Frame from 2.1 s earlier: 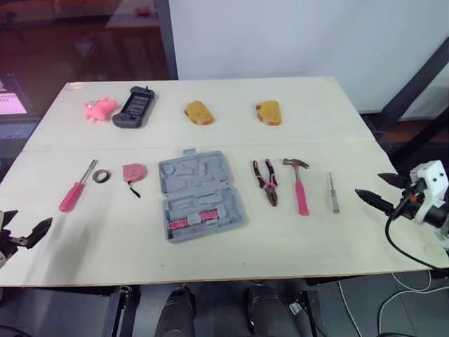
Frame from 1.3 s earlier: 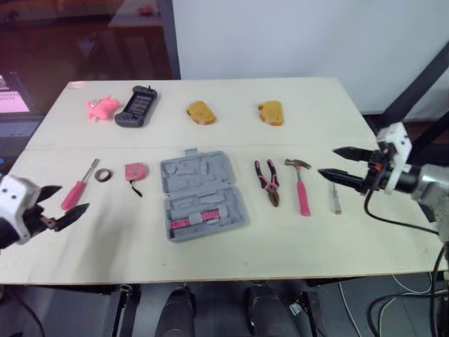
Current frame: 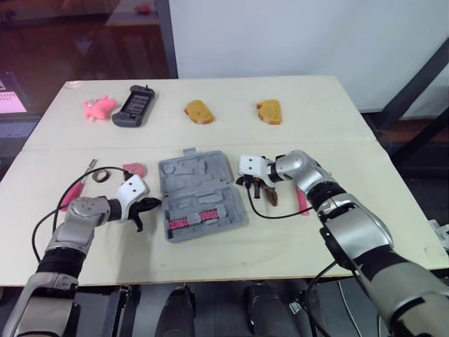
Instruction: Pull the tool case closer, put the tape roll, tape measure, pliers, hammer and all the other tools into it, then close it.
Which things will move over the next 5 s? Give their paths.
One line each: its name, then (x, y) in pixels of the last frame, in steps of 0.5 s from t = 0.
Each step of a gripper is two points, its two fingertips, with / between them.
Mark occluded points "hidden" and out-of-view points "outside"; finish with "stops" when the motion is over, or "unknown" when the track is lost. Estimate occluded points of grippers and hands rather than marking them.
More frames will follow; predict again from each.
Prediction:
grey tool case: (201, 196) (203, 195) (209, 202) (205, 219) (203, 235) (203, 244) (203, 248) stops
left gripper: (161, 202)/(160, 200) (171, 193)/(168, 192) (175, 200)/(173, 198) (171, 215)/(168, 213) (169, 230)/(166, 228) (168, 239)/(166, 237) (159, 242)/(156, 239) (139, 240)/(131, 235) (101, 232)/(80, 224) (63, 224)/(30, 212) (72, 197)/(39, 188)
right gripper: (236, 183)/(238, 180) (232, 187)/(234, 185) (235, 194)/(238, 192) (234, 211)/(237, 210) (235, 228)/(238, 226) (236, 237)/(239, 235) (250, 235)/(252, 233) (264, 227)/(268, 222) (280, 210)/(287, 199) (295, 194)/(307, 176) (273, 190)/(279, 166)

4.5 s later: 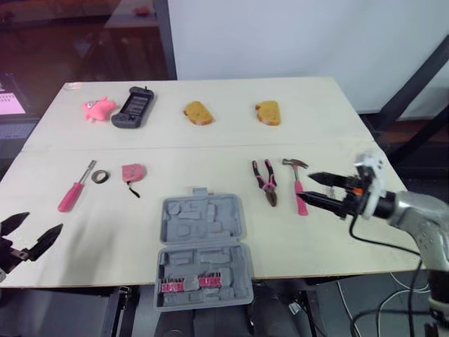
black tape roll: (101, 176) (101, 176) (101, 176) (101, 176) (101, 176) (98, 174) (93, 180) (107, 220) (132, 219) (159, 206) (173, 203)
left gripper: (63, 224)/(30, 212) (72, 197)/(39, 188) (82, 170)/(48, 165) (108, 169)/(84, 166) (112, 175)/(95, 172) (107, 173)/(96, 170) (106, 180)/(96, 175) (120, 225)/(112, 218) (142, 226)/(137, 218) (167, 214)/(163, 206) (179, 211)/(176, 203)
right gripper: (295, 194)/(307, 176) (273, 190)/(279, 166) (250, 187)/(250, 156) (252, 184)/(253, 152) (259, 181)/(261, 149) (257, 178)/(261, 146) (255, 184)/(257, 150) (251, 202)/(250, 167) (251, 215)/(250, 179) (250, 219)/(254, 183) (249, 218)/(257, 181)

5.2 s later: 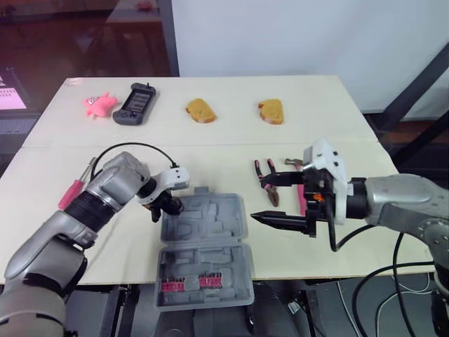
left gripper: (180, 213)/(177, 204) (181, 216)/(180, 204) (180, 203)/(175, 190) (179, 194)/(174, 184) (183, 195)/(180, 192) (188, 200)/(186, 196) (175, 199)/(168, 189) (119, 210)/(99, 194) (65, 221)/(34, 208) (83, 214)/(50, 208) (129, 201)/(100, 203)
right gripper: (250, 216)/(259, 180) (251, 207)/(261, 174) (252, 210)/(259, 176) (252, 211)/(257, 176) (251, 210)/(256, 175) (252, 210)/(256, 174) (255, 204)/(261, 171) (284, 195)/(294, 170) (312, 196)/(326, 176) (284, 199)/(291, 174) (261, 206)/(260, 175)

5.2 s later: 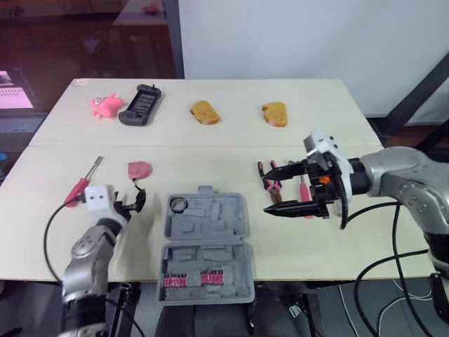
pink tape measure: (140, 170) (140, 170) (141, 169) (140, 199) (128, 232) (128, 235) (128, 235) (134, 230) (152, 214) (169, 198) (184, 192)
left gripper: (144, 190)/(117, 192) (152, 180)/(130, 181) (140, 180)/(135, 180) (138, 212)/(134, 213) (128, 248)/(124, 248) (130, 253)/(98, 243) (132, 249)/(120, 223) (140, 245)/(132, 217) (158, 230)/(150, 201) (176, 214)/(167, 186) (189, 209)/(182, 179)
right gripper: (263, 210)/(261, 178) (266, 210)/(266, 176) (266, 211)/(267, 178) (263, 215)/(263, 182) (256, 216)/(255, 184) (257, 218)/(253, 184) (261, 217)/(255, 181) (259, 213)/(255, 180) (243, 211)/(243, 186) (227, 209)/(230, 192) (213, 203)/(216, 192)

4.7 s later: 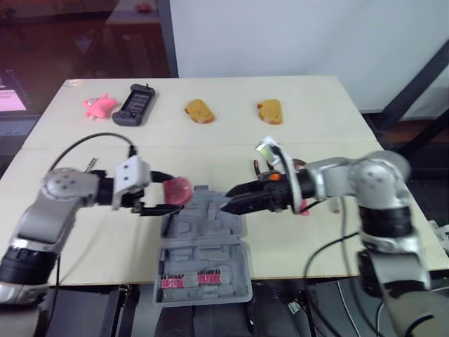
pink tape measure: (177, 191) (190, 194) (197, 194) (232, 215) (267, 236) (268, 237) (268, 237) (268, 237) (268, 236) (262, 222) (245, 203)
left gripper: (184, 207)/(175, 178) (194, 210)/(188, 180) (202, 212)/(199, 177) (189, 233)/(185, 196) (173, 256)/(168, 217) (169, 261)/(166, 218) (171, 238)/(166, 201) (160, 252)/(157, 212) (149, 259)/(146, 219) (147, 257)/(142, 217) (145, 261)/(137, 224)
right gripper: (220, 209)/(224, 195) (207, 198)/(208, 189) (200, 190)/(199, 186) (235, 211)/(234, 207) (268, 232)/(267, 229) (272, 231)/(273, 223) (294, 234)/(300, 206) (279, 253)/(274, 220) (269, 250)/(264, 222) (259, 236)/(257, 210) (244, 216)/(243, 192)

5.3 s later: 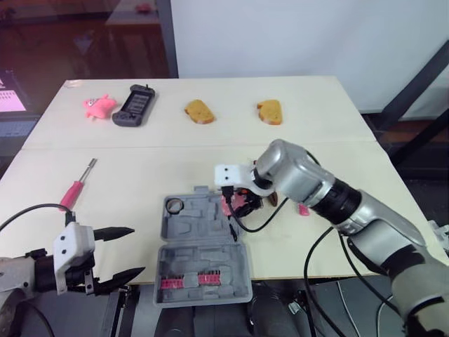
pink tape measure: (234, 204) (227, 204) (224, 204) (221, 202) (221, 202) (222, 203) stops
left gripper: (146, 267)/(135, 230) (145, 273)/(132, 236) (144, 271)/(131, 234) (143, 265)/(131, 228) (140, 258)/(128, 222) (138, 260)/(127, 224) (126, 247)/(112, 217) (52, 233)/(20, 223) (53, 235)/(21, 225) (133, 214)/(116, 188) (165, 220)/(154, 185)
right gripper: (234, 214)/(234, 194) (226, 215)/(227, 195) (223, 216)/(225, 191) (213, 206)/(216, 184) (214, 206)/(215, 194) (222, 207)/(223, 196) (234, 201)/(237, 180) (321, 207)/(340, 187) (340, 194)/(363, 178) (283, 201)/(298, 173) (268, 204)/(289, 185)

